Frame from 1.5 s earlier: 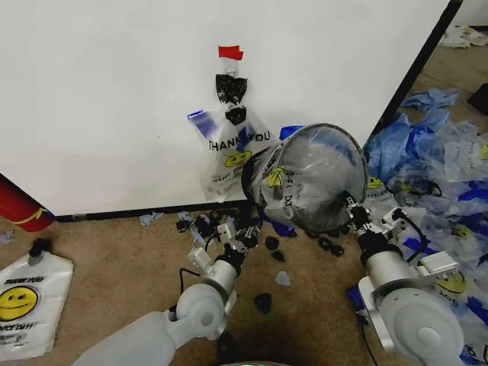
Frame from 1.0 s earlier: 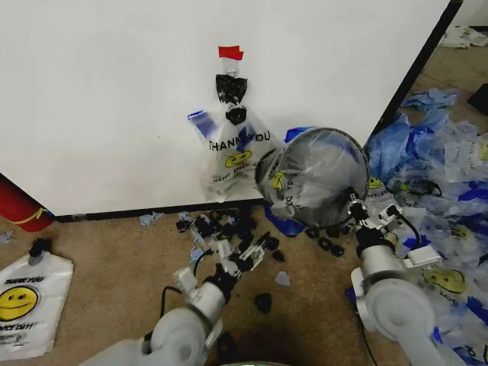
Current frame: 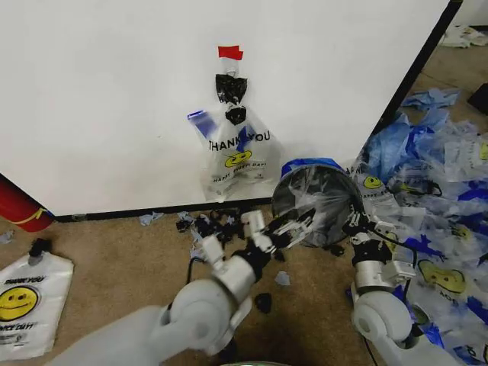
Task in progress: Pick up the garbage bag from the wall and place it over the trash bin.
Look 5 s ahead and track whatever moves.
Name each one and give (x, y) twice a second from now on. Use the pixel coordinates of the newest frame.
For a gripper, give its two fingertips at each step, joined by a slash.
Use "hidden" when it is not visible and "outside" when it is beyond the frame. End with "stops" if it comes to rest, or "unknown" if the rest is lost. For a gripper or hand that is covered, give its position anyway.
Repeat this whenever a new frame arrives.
black mesh trash bin: (317, 204) (321, 203) (324, 202) (322, 201) (314, 204) (305, 209) (298, 214) (298, 215) (292, 217) (288, 220) (288, 219)
translucent smiley garbage bag with blue handles: (317, 202) (321, 201) (324, 200) (322, 200) (314, 205) (305, 212) (298, 217) (298, 217) (292, 220) (288, 223) (288, 223)
robot's left gripper: (289, 215)/(315, 208) (324, 206)/(353, 200) (329, 204)/(342, 203) (322, 202)/(323, 202) (316, 194)/(316, 194) (311, 186)/(311, 186) (302, 183)/(302, 183) (304, 199)/(304, 200) (290, 190)/(290, 190) (286, 184)/(286, 184) (284, 198)/(284, 198)
robot's right gripper: (356, 196)/(356, 196) (362, 192)/(362, 192) (366, 190)/(366, 190) (363, 191)/(363, 191) (355, 194)/(355, 194) (348, 200)/(348, 200) (338, 205)/(338, 205) (339, 205)/(339, 205) (333, 208)/(333, 208) (328, 211)/(328, 211) (329, 210)/(329, 210)

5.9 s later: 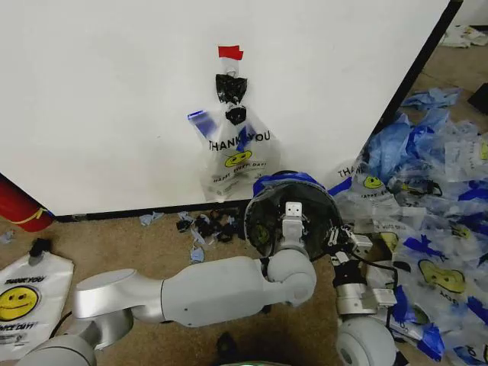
black mesh trash bin: (293, 218) (295, 217) (302, 218) (303, 217) (276, 239) (258, 256) (252, 253) (247, 250) (243, 247) stops
translucent smiley garbage bag with blue handles: (293, 218) (295, 218) (301, 217) (300, 218) (273, 242) (255, 261) (249, 257) (244, 255) (240, 252) stops
robot's left gripper: (295, 208)/(295, 208) (300, 203)/(300, 203) (297, 207)/(297, 207) (245, 164)/(245, 164) (196, 157)/(196, 157) (181, 170)/(181, 170) (185, 175)/(185, 175) (187, 177)/(187, 177) (186, 177)/(187, 176) (186, 165)/(186, 165) (165, 165)/(181, 163)
robot's right gripper: (333, 209)/(333, 209) (333, 209)/(333, 209) (339, 210)/(339, 210) (345, 214)/(345, 214) (308, 241)/(308, 241) (285, 251)/(285, 251) (281, 251)/(281, 251) (286, 256)/(274, 250) (293, 248)/(270, 239) (297, 202)/(275, 201) (431, 162)/(387, 165)

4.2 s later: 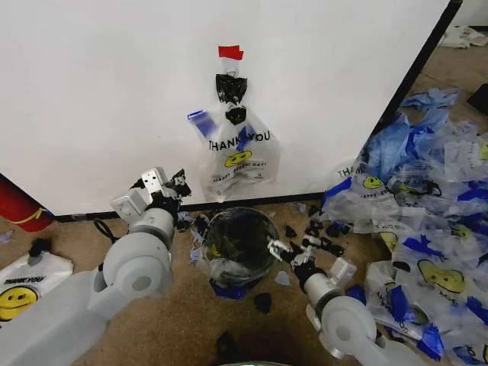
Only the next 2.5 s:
robot's left gripper: (184, 174)/(184, 174) (178, 162)/(183, 161) (162, 165)/(185, 162) (124, 188)/(160, 182) stops
robot's right gripper: (291, 248)/(269, 238) (341, 176)/(311, 180) (453, 171)/(406, 173) (426, 193)/(387, 195) (411, 193)/(374, 197) (411, 193)/(374, 197)

